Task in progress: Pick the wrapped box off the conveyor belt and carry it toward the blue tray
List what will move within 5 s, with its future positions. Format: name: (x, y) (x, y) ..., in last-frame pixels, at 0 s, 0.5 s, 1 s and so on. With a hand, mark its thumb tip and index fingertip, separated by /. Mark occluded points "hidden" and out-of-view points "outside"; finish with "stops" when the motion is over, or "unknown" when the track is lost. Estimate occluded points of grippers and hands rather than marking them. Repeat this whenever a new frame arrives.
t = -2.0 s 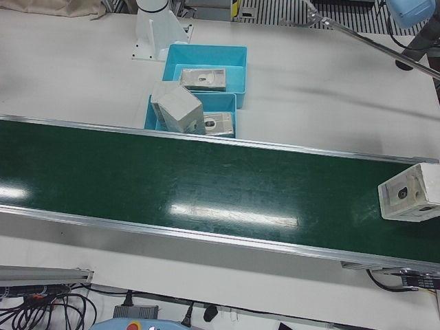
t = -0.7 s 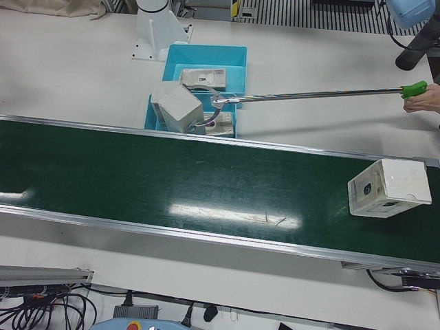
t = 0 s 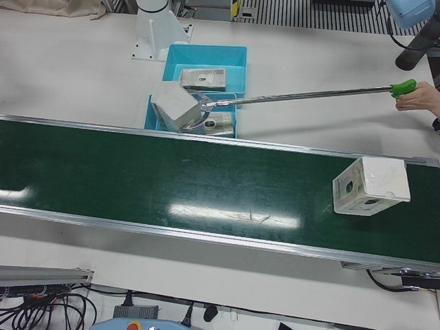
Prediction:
large wrapped white box: (369, 186) (357, 185) (345, 183) (329, 181) (313, 179) (298, 178) (282, 176) (267, 174) (252, 173) (238, 171) (225, 169)
small wrapped white box: (178, 110) (177, 110) (176, 111) (199, 71) (214, 48) (216, 57) (217, 65) (218, 69) stops
small wrapped white box: (168, 105) (168, 105) (168, 105) (168, 105) (168, 105) (168, 105) (168, 105) (175, 94) (188, 74) (202, 54) (195, 48)
metal grabber with green handle: (300, 97) (302, 98) (305, 99) (316, 72) (318, 61) (307, 76) (297, 92) (295, 91) (303, 76) (311, 60) (301, 57)
human hand: (408, 88)/(399, 98) (410, 91)/(401, 100) (413, 94)/(403, 103) (421, 83)/(410, 90) (422, 79)/(410, 86) (413, 87)/(401, 94) (403, 95)/(392, 103) (402, 95)/(390, 103) (408, 87)/(397, 93) (414, 78)/(403, 84) (402, 78)/(391, 83)

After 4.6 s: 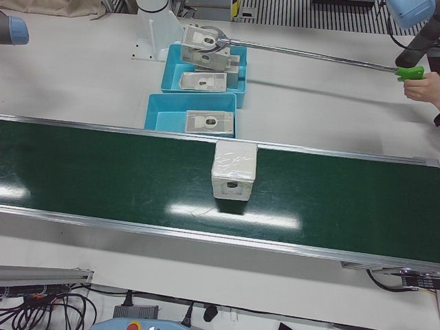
large wrapped white box: (234, 171) (223, 169) (211, 168) (198, 166) (185, 165) (170, 163) (155, 161) (144, 160) (133, 159) (121, 158) (109, 156)
small wrapped white box: (205, 49) (192, 48) (179, 47) stops
metal grabber with green handle: (313, 56) (298, 58) (284, 59) (306, 58) (329, 57) (341, 57) stops
human hand: (416, 76)/(405, 82) (397, 78)/(387, 84) (380, 80)/(370, 86) (399, 80)/(388, 85) (418, 80)/(407, 84) (428, 80)/(417, 84) outside outside outside outside outside

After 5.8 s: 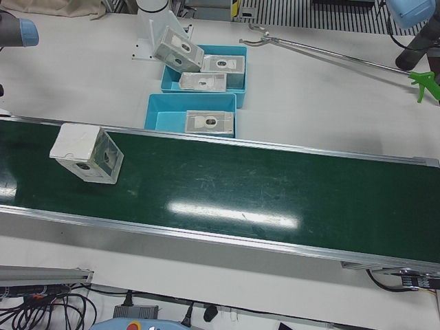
large wrapped white box: (88, 154) (75, 153) (63, 151) (51, 150) (40, 149) (30, 147) (20, 145) (12, 141) (24, 118) (36, 95) (70, 85)
five-fingered robot hand: (10, 114)/(0, 168) (10, 114)/(0, 168) (11, 114)/(0, 168) (12, 114)/(0, 168) (14, 114)/(1, 168) (17, 114)/(3, 169) (18, 114)/(5, 170) (20, 112)/(7, 166) (28, 91)/(16, 139) (36, 70)/(25, 112) (69, 60)/(60, 98)

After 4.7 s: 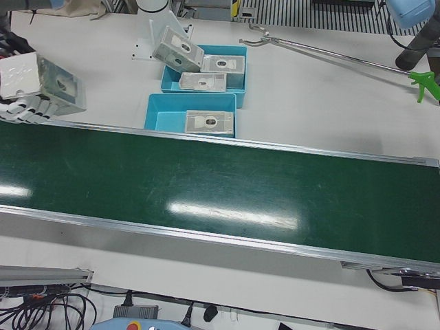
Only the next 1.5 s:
large wrapped white box: (41, 85) (93, 84) (146, 84) (175, 83)
five-fingered robot hand: (40, 60)/(29, 100) (93, 60)/(84, 96) (146, 60)/(139, 92) (176, 60)/(170, 90)

